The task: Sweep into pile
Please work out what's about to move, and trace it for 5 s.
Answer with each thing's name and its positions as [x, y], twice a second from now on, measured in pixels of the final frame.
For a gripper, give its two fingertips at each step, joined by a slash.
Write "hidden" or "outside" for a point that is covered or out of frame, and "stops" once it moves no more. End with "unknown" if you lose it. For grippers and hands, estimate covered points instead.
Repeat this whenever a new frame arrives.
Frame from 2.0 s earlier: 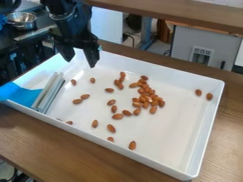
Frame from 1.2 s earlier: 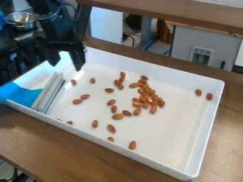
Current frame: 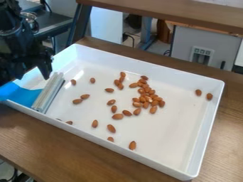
silver aluminium bar: [49, 93] [51, 93] [54, 93] [56, 93] [89, 98] [136, 98] [178, 85] [143, 60] [91, 64] [70, 73] [83, 78]
brown almonds: [129, 100] [130, 100] [130, 99] [131, 99] [134, 101] [146, 103] [165, 105] stops
black robot gripper: [19, 79]/[46, 79] [29, 85]/[51, 85] [38, 90]/[57, 90] [47, 95]/[62, 95] [83, 101]/[97, 100] [129, 102]/[144, 100] [174, 93]/[188, 88] [140, 70]/[154, 65] [86, 69]/[99, 65] [62, 74]/[74, 71] [75, 79]/[87, 76]

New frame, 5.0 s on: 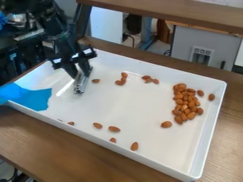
silver aluminium bar: [83, 78] [105, 82] [122, 85] [154, 95] [154, 98] [123, 99] [92, 99] [69, 101] [77, 109] [107, 122] [136, 134]
brown almonds: [165, 105] [165, 105] [167, 105] [171, 107] [174, 108] [174, 108] [174, 108] [174, 108] [175, 113] [178, 114] [181, 117]
white tray with blue tape: [123, 107] [123, 107] [123, 107] [123, 107] [123, 107] [123, 107] [123, 107] [123, 108] [124, 112] stops
black robot gripper: [75, 79]/[87, 76] [97, 83]/[110, 80] [116, 85]/[129, 84] [147, 97]/[161, 94] [148, 98]/[162, 97] [116, 99]/[129, 99] [85, 99]/[96, 102] [61, 101]/[71, 105] [69, 109]/[79, 113] [99, 121]/[111, 125] [127, 134]/[140, 138]

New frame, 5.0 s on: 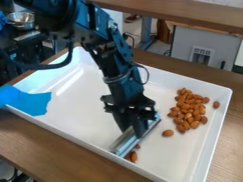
silver aluminium bar: [136, 134] [147, 134] [133, 123] [119, 118] [111, 133] [110, 136] [117, 133] [127, 128] [143, 113] [158, 86] [136, 97]
black robot gripper: [127, 134]/[140, 138] [137, 136]/[152, 136] [126, 130]/[142, 124] [115, 127]/[132, 116] [108, 141]/[122, 130] [108, 144]/[121, 133] [114, 140]/[128, 130] [123, 134]/[136, 125] [139, 117]/[151, 109] [156, 90]/[165, 82] [134, 101]/[143, 93]

